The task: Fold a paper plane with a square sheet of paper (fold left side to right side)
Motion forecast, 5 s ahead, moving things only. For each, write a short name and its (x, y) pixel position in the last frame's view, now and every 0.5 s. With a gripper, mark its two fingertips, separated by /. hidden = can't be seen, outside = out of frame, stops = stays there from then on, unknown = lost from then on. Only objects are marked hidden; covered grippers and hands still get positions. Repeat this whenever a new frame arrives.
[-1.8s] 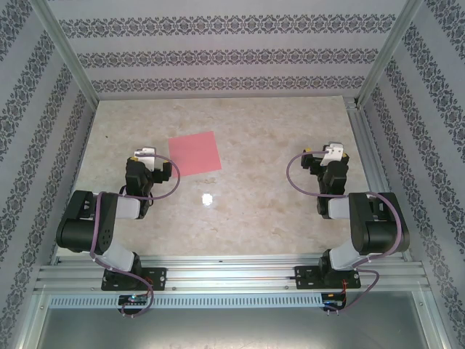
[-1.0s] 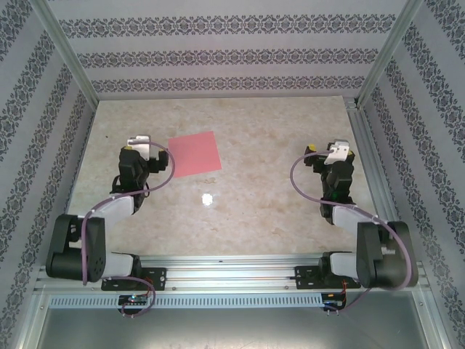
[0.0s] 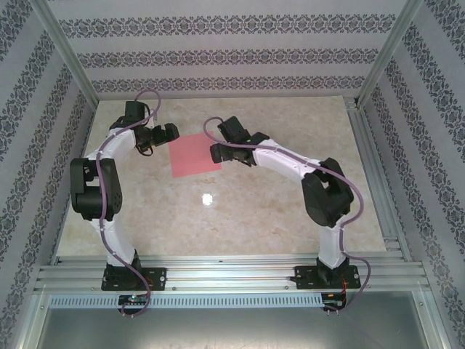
pink square paper sheet: (195, 153) (196, 154) (197, 155) (204, 161) (211, 168) (211, 168) (211, 168) (211, 168) (212, 168) (214, 165) (217, 162)
robot's left gripper: (155, 145)/(175, 136) (146, 153)/(166, 143) (147, 156)/(167, 146) (152, 160)/(170, 149) (175, 157)/(189, 148) (183, 146)/(197, 137) (185, 150)/(201, 142) (188, 153)/(203, 147) (197, 159)/(210, 155) (202, 156)/(208, 154) (205, 152)/(209, 152)
robot's right gripper: (217, 154)/(239, 149) (198, 155)/(214, 149) (200, 164)/(216, 157) (213, 176)/(229, 169) (215, 173)/(233, 166) (218, 178)/(235, 171) (221, 183)/(237, 176) (221, 183)/(237, 176) (220, 183)/(237, 176) (223, 181)/(241, 176) (243, 159)/(256, 161)

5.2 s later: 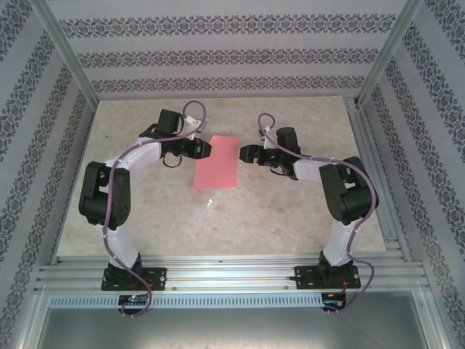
pink square paper sheet: (219, 162) (218, 162) (218, 162) (218, 160) (227, 153) (239, 151) (234, 152) (229, 154) (228, 157) (231, 164) (228, 188)
robot's left gripper: (210, 151)/(213, 152) (211, 152)/(214, 153) (210, 153)/(213, 154) (208, 154)/(212, 155) (169, 137)/(189, 139) (167, 153)/(184, 156) (187, 152)/(199, 167) (205, 146)/(212, 166) (214, 161)/(214, 164) (213, 162)/(214, 163) (210, 192)/(210, 192)
robot's right gripper: (238, 153)/(248, 155) (232, 148)/(239, 150) (232, 146)/(235, 147) (235, 149)/(235, 149) (241, 137)/(241, 137) (250, 137)/(250, 137) (248, 143)/(248, 143) (250, 148)/(250, 148) (256, 146)/(256, 146) (266, 143)/(276, 135) (273, 150)/(286, 149)

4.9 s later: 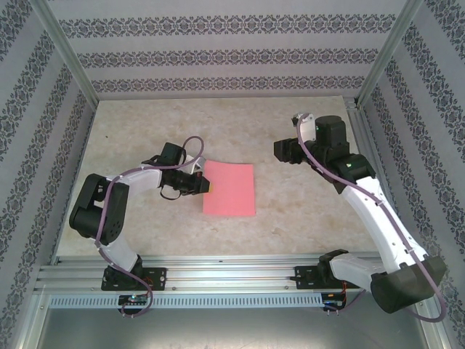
pink square paper sheet: (229, 188) (223, 188) (219, 188) (218, 188) (217, 189) (216, 190) (215, 191) (214, 192) (215, 192) (219, 189) (221, 190)
robot's left gripper: (212, 191)/(212, 191) (205, 190)/(206, 190) (204, 191)/(204, 190) (203, 191)/(203, 191) (203, 193)/(203, 192) (200, 192)/(205, 190) (178, 166)/(190, 158) (185, 200)/(195, 189) (198, 196)/(206, 187) (208, 184)/(214, 177) (209, 181)/(215, 176)
robot's right gripper: (275, 145)/(288, 142) (234, 186)/(247, 186) (204, 207)/(220, 202) (194, 205)/(209, 199) (202, 203)/(206, 201) (204, 202)/(204, 202) (219, 205)/(219, 205) (221, 202)/(221, 202) (221, 201)/(221, 201) (225, 202)/(225, 202) (221, 192)/(227, 196)

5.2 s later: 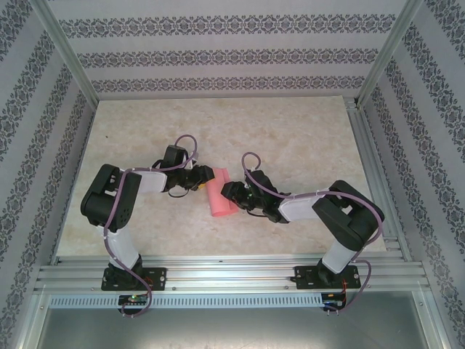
robot's left gripper: (209, 182)/(215, 177) (209, 182)/(216, 178) (209, 182)/(216, 178) (202, 180)/(214, 174) (202, 190)/(215, 184) (206, 193)/(217, 187) (215, 184)/(222, 180) (217, 175)/(226, 172) (209, 181)/(220, 177) (210, 187)/(219, 184) (211, 187)/(219, 184)
robot's right gripper: (221, 191)/(227, 196) (221, 189)/(226, 194) (220, 185)/(222, 188) (222, 186)/(222, 186) (225, 186)/(225, 186) (228, 190)/(228, 190) (231, 189)/(231, 189) (231, 185)/(231, 185) (228, 183)/(229, 184) (226, 182)/(229, 184) (233, 179)/(238, 183)

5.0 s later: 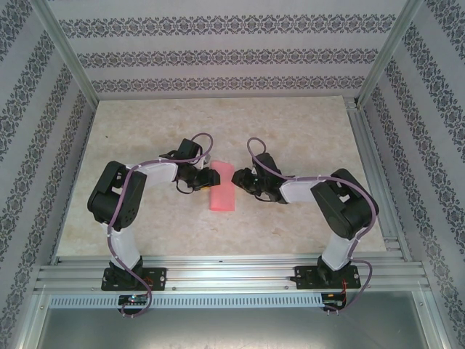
robot's right gripper: (233, 179)/(238, 183) (253, 176)/(259, 180) (254, 177)/(259, 181) (252, 177)/(258, 180) (250, 179)/(255, 183) (242, 182)/(247, 184) (240, 182)/(245, 185) (239, 182)/(244, 184) (236, 183)/(240, 186) (229, 185)/(231, 186) (229, 186)/(231, 187)

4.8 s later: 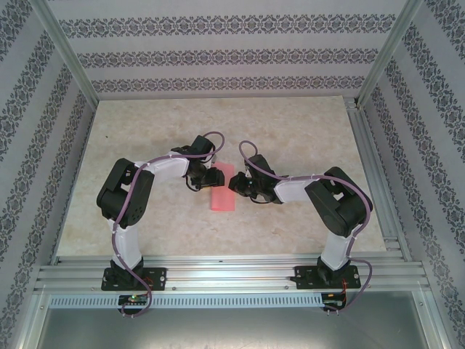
robot's left gripper: (211, 187)/(221, 186) (211, 187)/(221, 186) (211, 187)/(221, 186) (211, 188)/(222, 186) (211, 187)/(223, 186) (207, 180)/(219, 178) (224, 180)/(227, 179) (221, 188)/(225, 187) stops
robot's right gripper: (229, 186)/(231, 187) (229, 186)/(231, 187) (230, 184)/(231, 185) (230, 190)/(232, 191) (230, 191)/(232, 191) (230, 191)/(232, 191) (230, 191)/(232, 191) (230, 191)/(231, 191) (229, 191)/(231, 191) (234, 186)/(235, 186) (227, 177)/(228, 178)

